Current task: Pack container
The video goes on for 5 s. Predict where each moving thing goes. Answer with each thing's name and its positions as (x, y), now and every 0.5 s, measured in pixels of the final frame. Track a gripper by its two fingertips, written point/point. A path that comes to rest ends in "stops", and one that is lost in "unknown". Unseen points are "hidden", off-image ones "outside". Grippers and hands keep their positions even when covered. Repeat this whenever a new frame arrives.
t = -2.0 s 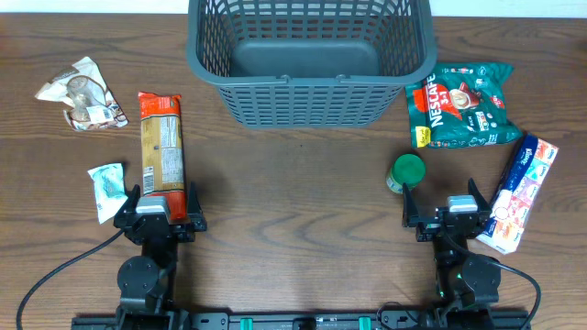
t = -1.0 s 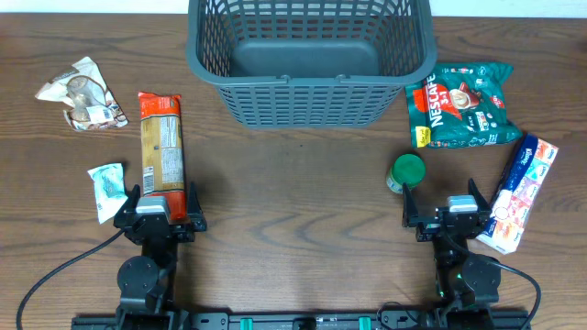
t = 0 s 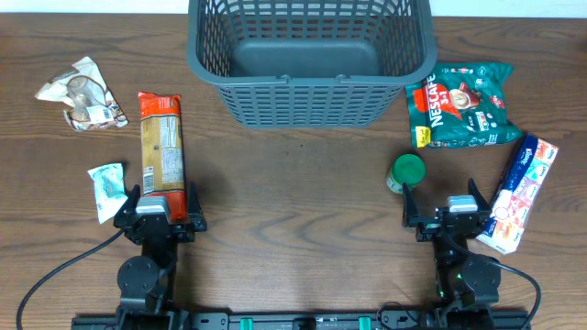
green Nescafe coffee bag: (460, 105) (460, 105) (460, 105) (460, 105) (460, 105) (460, 105) (460, 105) (459, 105) (451, 101) (444, 97) (452, 95)
robot's left gripper: (139, 186)/(190, 184) (139, 186)/(190, 184) (142, 192)/(191, 187) (123, 153)/(178, 145) (119, 144)/(176, 137) stops
robot's right gripper: (413, 185)/(463, 181) (413, 185)/(463, 181) (411, 183)/(459, 181) (457, 124)/(511, 132) (492, 49)/(543, 59) (495, 69)/(531, 87) (480, 89)/(516, 96) (471, 98)/(504, 102) (452, 95)/(472, 98) (458, 94)/(458, 94) (472, 92)/(472, 92)

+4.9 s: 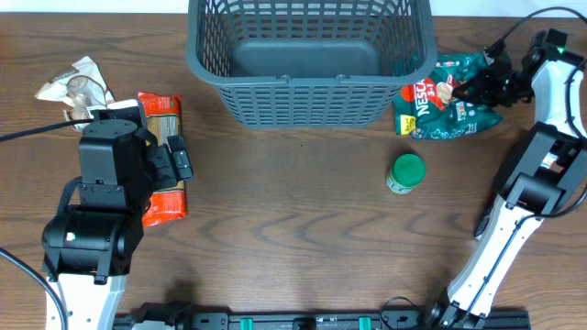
green Nescafe coffee bag: (444, 98) (485, 80) (465, 57) (407, 29) (354, 16) (331, 54) stops
robot's right gripper: (464, 95)/(464, 95) (510, 67)/(510, 67) (543, 34)/(543, 34) outside outside (337, 55)/(341, 50) (326, 37)/(360, 10) (500, 31)/(559, 50) (453, 108)/(505, 129) (399, 140)/(446, 153) (391, 162)/(433, 175)

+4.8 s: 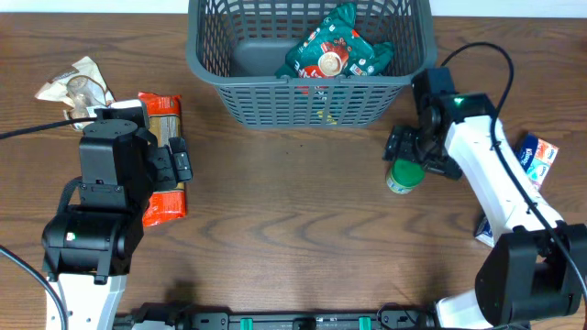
small jar with green lid: (405, 174) (405, 174) (405, 174) hidden hidden hidden (356, 11) hidden hidden hidden hidden
robot's right gripper: (394, 157)/(438, 171) (388, 169)/(428, 182) (389, 176)/(421, 186) (396, 173)/(420, 180) (471, 89)/(499, 101) outside (349, 28)/(373, 12) (318, 76)/(337, 61) (309, 96)/(336, 74) (365, 5)/outside (563, 51)/outside

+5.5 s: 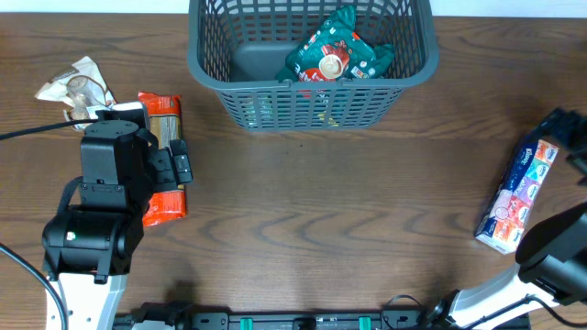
multicolour Kleenex tissue pack: (517, 192) (517, 192) (511, 189) (510, 158) (452, 78) (367, 26) (307, 41) (300, 65) (296, 80) stops
robot's left gripper: (120, 149)/(177, 145) (120, 149)/(177, 145) (120, 149)/(177, 145) (120, 149)/(177, 145) (120, 149)/(177, 145) (120, 149)/(177, 145) (120, 149)/(177, 145) (120, 149)/(177, 145) (117, 149)/(176, 145) (41, 119)/(104, 103) (97, 118)/(147, 115)
robot's right gripper: (535, 146)/(576, 180) (494, 176)/(532, 201) (489, 186)/(517, 205) (496, 152)/(508, 159) (462, 21)/(478, 16) (347, 5)/outside (303, 65)/(306, 55) (303, 81)/(316, 39) (329, 1)/outside (531, 26)/outside (505, 84)/(548, 106)

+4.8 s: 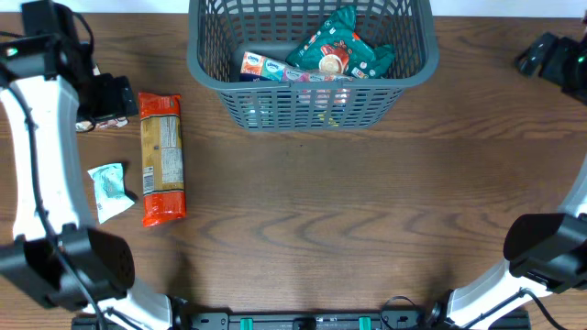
orange spaghetti packet: (162, 159) (162, 159) (162, 159) (162, 157) (150, 133) (139, 43) (259, 9) (299, 29) (299, 44) stops
robot's left gripper: (75, 119)/(128, 111) (118, 138)/(163, 138) (136, 157)/(178, 157) (146, 168)/(181, 167) (148, 146)/(158, 145) (123, 23)/(136, 25) outside (286, 18)/(292, 32) outside/(292, 41) outside (3, 39)/(60, 23)
robot's right gripper: (521, 65)/(568, 88) (495, 91)/(537, 112) (488, 86)/(530, 106) (484, 85)/(527, 105) stops

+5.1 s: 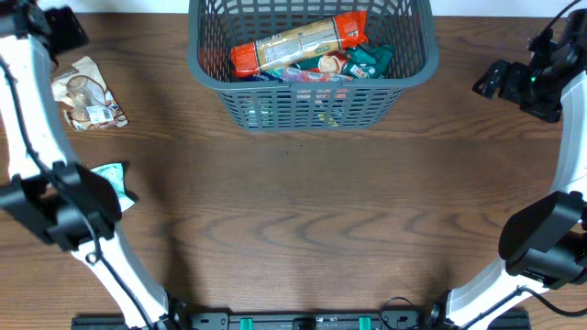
beige and brown food pouch: (84, 95) (85, 95) (86, 95) (88, 94) (99, 64) (114, 24) hidden (293, 45) (277, 57) stops
robot's left gripper: (19, 56)/(70, 40) (50, 105)/(90, 87) (65, 114)/(103, 96) (82, 111)/(99, 103) (81, 70)/(91, 67) outside outside (282, 7)/(286, 55) outside (17, 105)/(92, 101) (41, 174)/(98, 154)

